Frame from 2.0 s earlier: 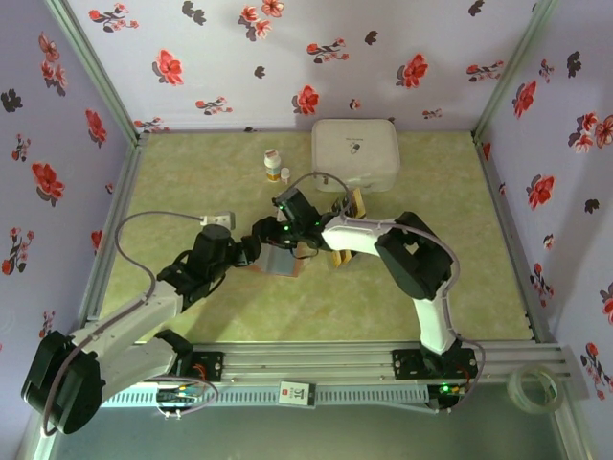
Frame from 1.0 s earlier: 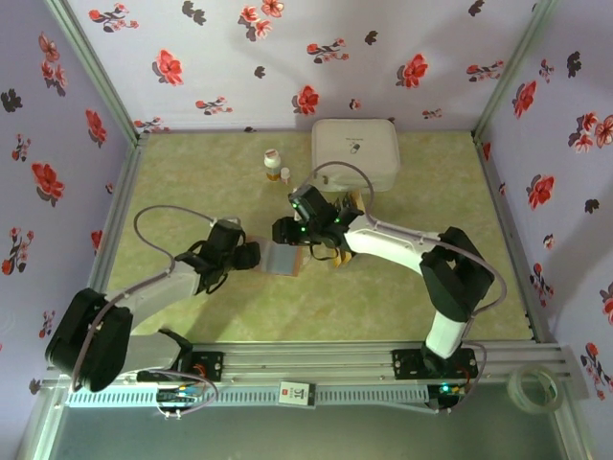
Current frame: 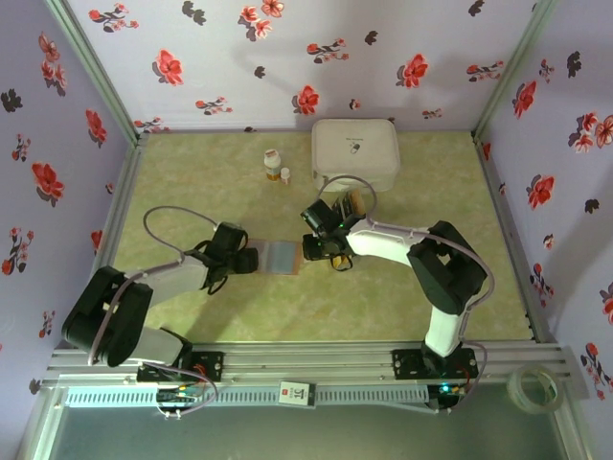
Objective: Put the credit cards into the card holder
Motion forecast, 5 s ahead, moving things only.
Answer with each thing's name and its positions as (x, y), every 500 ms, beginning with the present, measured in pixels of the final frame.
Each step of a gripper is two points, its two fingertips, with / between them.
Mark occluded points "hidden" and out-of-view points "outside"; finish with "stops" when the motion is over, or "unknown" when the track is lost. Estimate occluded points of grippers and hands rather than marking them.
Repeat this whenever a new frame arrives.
yellow credit card: (336, 249) (336, 249) (336, 249) (336, 249) (336, 249) hidden hidden hidden (332, 233) stops
clear tray of cards: (349, 228) (349, 228) (349, 228) (349, 228) (349, 227) (348, 224) (346, 218) (345, 213) stops
robot's left gripper: (228, 258)/(251, 257) (228, 259)/(251, 256) (228, 259)/(251, 256) (225, 254)/(250, 251) (222, 253)/(248, 249) (221, 252)/(249, 247) stops
robot's right gripper: (310, 251)/(318, 250) (305, 245)/(320, 243) (315, 246)/(330, 244) (329, 242)/(341, 239) (327, 250)/(338, 245) (347, 277)/(358, 274) (340, 263)/(352, 262) (338, 248)/(350, 247) (327, 216)/(353, 212) (323, 224)/(346, 219) (328, 229)/(343, 225)

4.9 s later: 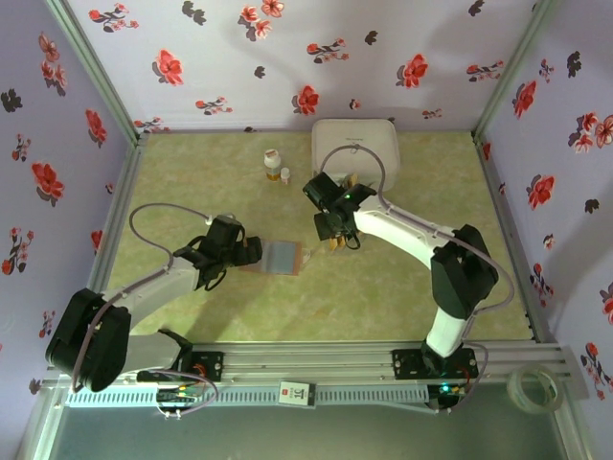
yellow credit card: (332, 233) (332, 233) (332, 233) (332, 233) (332, 233) (331, 231) (331, 227) (334, 231) (326, 234) (309, 236) (296, 239)
robot's left gripper: (221, 251)/(254, 245) (221, 251)/(254, 245) (222, 250)/(254, 245) (223, 249)/(255, 244) (223, 249)/(255, 244) (224, 251)/(256, 246) (230, 252)/(262, 249) (243, 255)/(275, 254) (239, 254)/(272, 250) (214, 252)/(248, 246) (213, 248)/(247, 247)
robot's right gripper: (327, 229)/(345, 224) (328, 230)/(339, 226) (330, 232)/(339, 229) (331, 232)/(336, 230) (332, 233)/(334, 232) (328, 231)/(328, 231) (328, 221)/(328, 221) (336, 229)/(337, 229) (330, 229)/(330, 229) (317, 233)/(317, 233) (299, 240)/(300, 240)

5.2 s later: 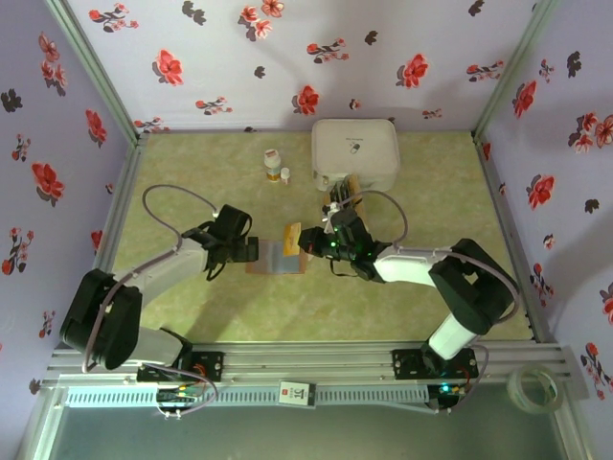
yellow credit card: (292, 240) (288, 241) (284, 244) (283, 246) (282, 248) (281, 250) (280, 251) stops
robot's left gripper: (215, 248)/(249, 247) (220, 251)/(253, 251) (220, 257)/(253, 257) stops
robot's right gripper: (299, 238)/(299, 238) (294, 240)/(294, 240) (291, 243)/(291, 243) (289, 246)/(289, 246) (288, 248)/(288, 249) (285, 249)/(286, 249) stops

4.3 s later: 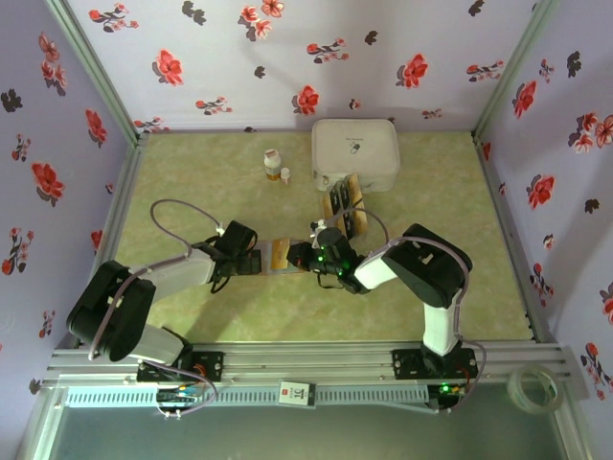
robot's left gripper: (219, 262)/(252, 260) (219, 262)/(252, 260) (219, 262)/(252, 260) (219, 262)/(253, 260) (219, 261)/(252, 260) (218, 261)/(251, 259) (218, 261)/(251, 259) (219, 255)/(252, 253) (211, 255)/(244, 250) stops

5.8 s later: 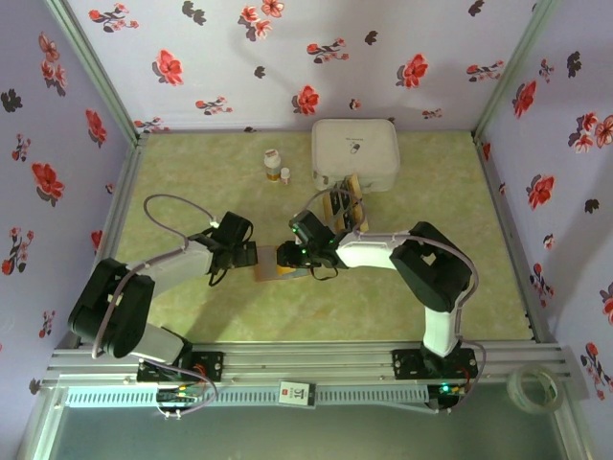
robot's right gripper: (281, 259)/(291, 259) (284, 259)/(295, 259) (283, 259)/(294, 259) (281, 261)/(293, 259) (297, 246)/(297, 246) (294, 244)/(294, 244) (295, 246)/(295, 246) (295, 247)/(295, 247) (289, 249)/(289, 249) (291, 250)/(292, 250) (289, 257)/(290, 257)

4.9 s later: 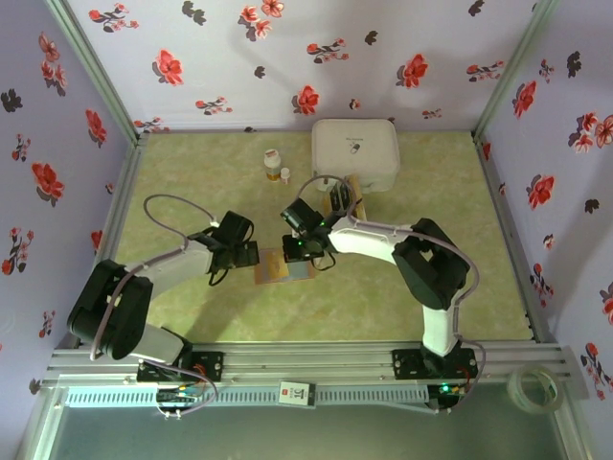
robot's right gripper: (291, 255)/(291, 255) (287, 259)/(288, 259) (286, 261)/(286, 261) (280, 264)/(281, 264) (277, 263)/(277, 263) (284, 256)/(284, 256) (283, 259)/(284, 259) (279, 258)/(280, 258) (295, 237)/(298, 237) (299, 248)/(300, 248) (302, 251)/(302, 251)

